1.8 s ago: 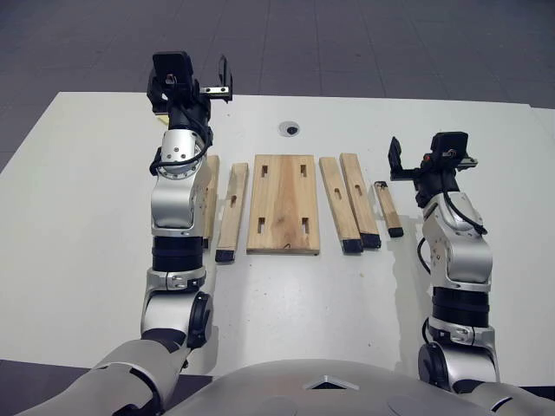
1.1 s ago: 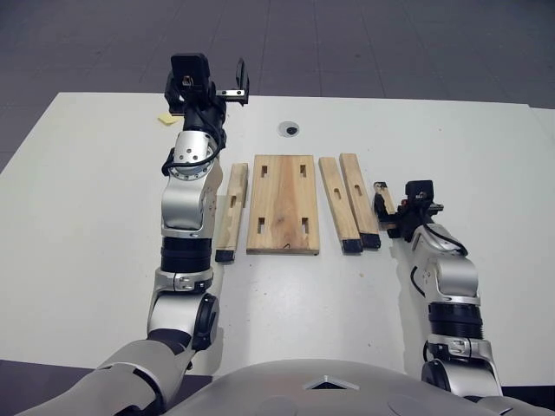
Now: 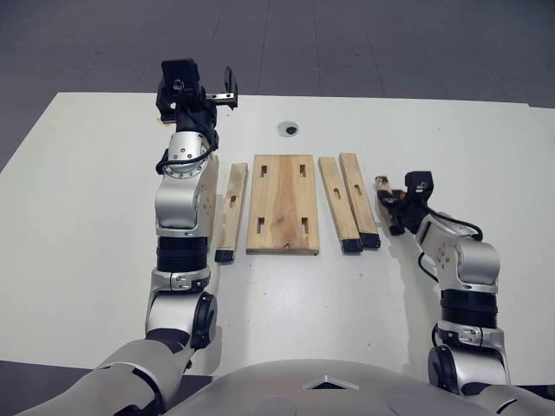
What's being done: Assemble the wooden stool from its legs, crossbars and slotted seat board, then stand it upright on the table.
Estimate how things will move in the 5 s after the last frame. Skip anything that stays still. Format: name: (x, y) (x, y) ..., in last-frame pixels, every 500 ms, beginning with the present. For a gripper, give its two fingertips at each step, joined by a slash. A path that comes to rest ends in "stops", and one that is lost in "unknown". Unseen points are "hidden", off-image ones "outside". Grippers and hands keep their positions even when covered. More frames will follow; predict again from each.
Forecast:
short wooden crossbar with black ends: (389, 205) (382, 83) (368, 92) (354, 101) (342, 109) (341, 111) (311, 112) (205, 106) (191, 151) (188, 164) (187, 168)
left gripper: (165, 71)/(228, 66) (288, 36)/(333, 21) (303, 44)/(342, 34) (318, 53)/(351, 47) (329, 59)/(356, 59) (324, 62)/(346, 65) (289, 62)/(310, 65) (180, 67)/(196, 66) (164, 118)/(179, 117) (162, 133)/(175, 131) (163, 139)/(176, 137)
right gripper: (378, 191)/(396, 190) (365, 71)/(389, 59) (350, 81)/(374, 68) (335, 91)/(359, 76) (323, 100)/(346, 83) (321, 107)/(344, 89) (335, 126)/(370, 107) (405, 107)/(464, 91) (412, 98)/(477, 95) (411, 99)/(476, 99) (407, 103)/(472, 103)

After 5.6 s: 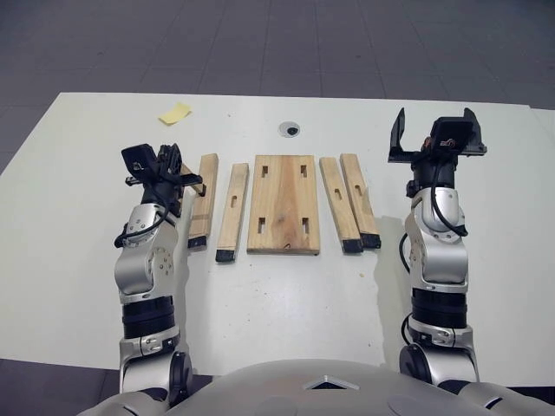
left gripper: (164, 146)/(176, 144) (170, 150)/(181, 148) (173, 156)/(186, 154) (173, 164)/(200, 164) (136, 88)/(184, 84) (131, 59)/(189, 57) (157, 86)/(209, 88) (154, 87)/(207, 89) (151, 88)/(206, 89) (110, 33)/(170, 24) (143, 137)/(203, 140)
right gripper: (403, 107)/(467, 107) (401, 109)/(463, 109) (398, 104)/(460, 102) (395, 90)/(459, 86) (393, 88)/(456, 83) (390, 86)/(453, 79) (387, 84)/(450, 77) (386, 84)/(449, 77) (385, 83)/(447, 77) (383, 88)/(445, 82) (386, 101)/(447, 96)

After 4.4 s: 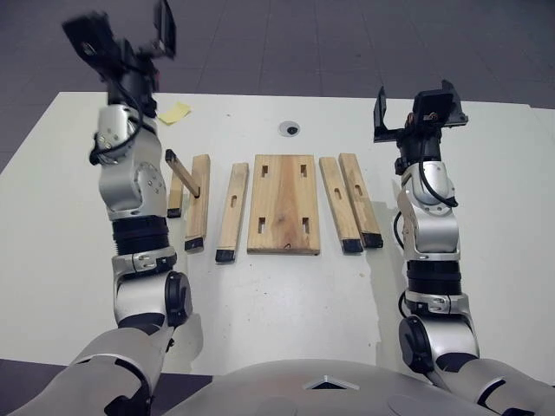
short wooden crossbar with black ends: (182, 173) (182, 173) (182, 173) (189, 170) (192, 147) (204, 55) (289, 20) (295, 30) (291, 49) (287, 64) (308, 64)
slotted wooden leg with black tip: (198, 203) (198, 203) (198, 203) (203, 199) (207, 177) (228, 92) (303, 68) (310, 71) (311, 76) (317, 79) (343, 76)
left gripper: (103, 12)/(163, 0) (139, 118)/(199, 120) (160, 213)/(215, 219) (175, 215)/(212, 219) (187, 201)/(211, 204) (200, 132)/(229, 138) (259, 103)/(286, 121) (263, 107)/(290, 126) (265, 116)/(291, 134) (269, 133)/(290, 159) (284, 190)/(284, 237)
right gripper: (382, 86)/(444, 80) (386, 98)/(447, 93) (386, 114)/(446, 111) (385, 113)/(445, 109) (388, 99)/(436, 98) (392, 37)/(388, 47) (338, 0)/(335, 5) (344, 0)/(340, 8) (352, 0)/(349, 7) (355, 0)/(352, 9) (376, 0)/(372, 1)

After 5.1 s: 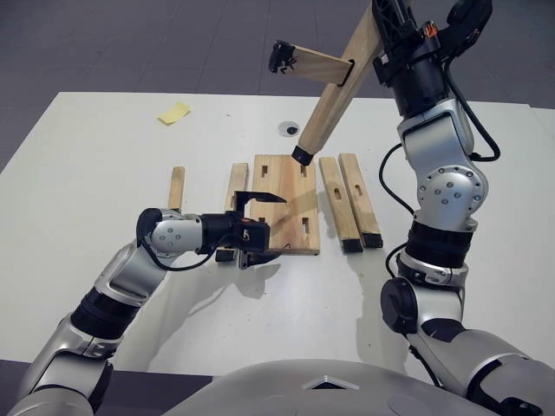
short wooden crossbar with black ends: (312, 64) (336, 44) (342, 70) (340, 113) (339, 133) (339, 136) (328, 140) (313, 151) (311, 171) (310, 179) (310, 180)
slotted wooden leg with black tip: (348, 75) (362, 72) (382, 81) (379, 123) (373, 145) (368, 151) (363, 149) (355, 149) (354, 159) stops
slotted wooden seat board: (284, 204) (285, 192) (284, 183) (284, 183) (284, 183) (285, 183) (286, 183) (287, 184) (293, 189) stops
left gripper: (287, 201)/(283, 253) (290, 198)/(283, 242) (271, 117)/(302, 173) (181, 117)/(224, 128) (158, 115)/(204, 108) (174, 112)/(220, 105) (171, 108)/(216, 99) (153, 94)/(202, 84) (143, 94)/(193, 82) (142, 93)/(193, 81) (151, 90)/(203, 78)
right gripper: (380, 0)/(376, 0) (409, 0)/(403, 0) (424, 0)/(419, 14) (413, 59)/(409, 72) (404, 92)/(401, 103) (401, 103)/(398, 114) (391, 98)/(392, 109) (372, 97)/(390, 107) (362, 115)/(384, 121) (354, 126)/(380, 132) (343, 148)/(375, 149)

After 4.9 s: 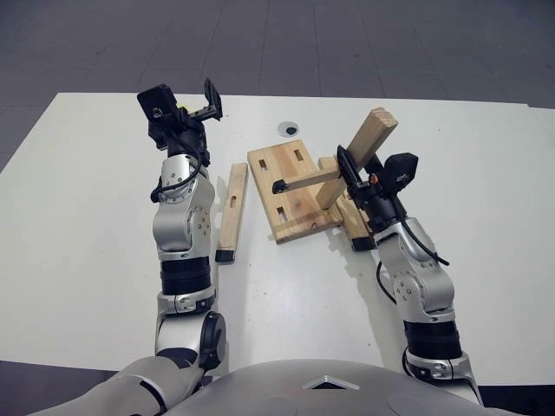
slotted wooden leg with black tip: (363, 200) (363, 200) (364, 199) (369, 196) (369, 196) (369, 195) (433, 91) (463, 7) (356, 7) (343, 24) (337, 32)
left gripper: (155, 89)/(207, 78) (132, 91)/(184, 76) (114, 94)/(167, 76) (121, 101)/(173, 84) (123, 101)/(175, 86) (125, 106)/(178, 91) (164, 61)/(194, 52) (212, 22)/(229, 17) (295, 0)/(340, 0) (291, 0)/(323, 0) (289, 0)/(317, 0)
right gripper: (339, 146)/(369, 147) (360, 159)/(398, 154) (375, 176)/(421, 166) (372, 205)/(417, 194) (362, 211)/(404, 199) (368, 216)/(392, 209) (421, 126)/(456, 119) (446, 55)/(490, 45) (356, 61)/(401, 34) (352, 90)/(389, 62) (350, 100)/(385, 72)

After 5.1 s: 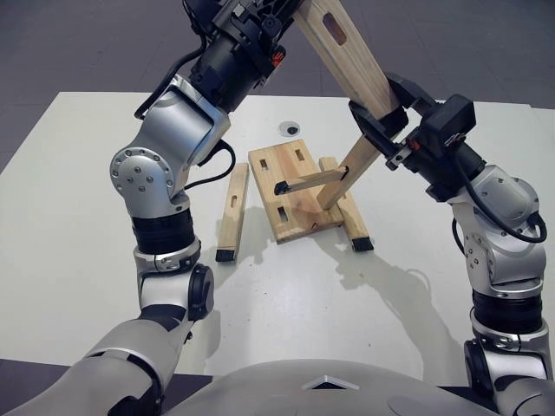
short wooden crossbar with black ends: (311, 180) (311, 180) (313, 180) (314, 181) (315, 181) (320, 180) (321, 180) (300, 191) (290, 196) (286, 198) (285, 193)
slotted wooden leg with black tip: (357, 165) (357, 165) (357, 163) (357, 162) (357, 161) (361, 159) (362, 159) (348, 175) (341, 184) (338, 187) (336, 182)
slotted wooden seat board: (293, 191) (293, 191) (293, 191) (293, 192) (293, 192) (294, 192) (294, 192) (288, 197) (285, 200) stops
slotted wooden leg with black tip: (336, 33) (332, 37) (329, 39) (321, 52) (319, 55) (322, 46) (174, 11) (174, 52) (179, 103) (189, 150) (209, 172)
left gripper: (289, 0)/(317, 0) (286, 0)/(312, 0) (261, 0)/(281, 0) (254, 0)/(273, 0) (252, 0)/(270, 0) (243, 0)/(260, 0) (94, 0)/(85, 0) (125, 15)/(124, 6) (144, 53)/(151, 49) (161, 99)/(171, 99) (185, 125)/(194, 124)
right gripper: (349, 101)/(384, 73) (346, 105)/(381, 75) (347, 104)/(379, 74) (343, 112)/(373, 82) (342, 114)/(371, 83) (348, 107)/(381, 73) (426, 78)/(490, 60) (359, 139)/(409, 104) (341, 197)/(377, 158) (329, 237)/(356, 199) (299, 246)/(324, 208)

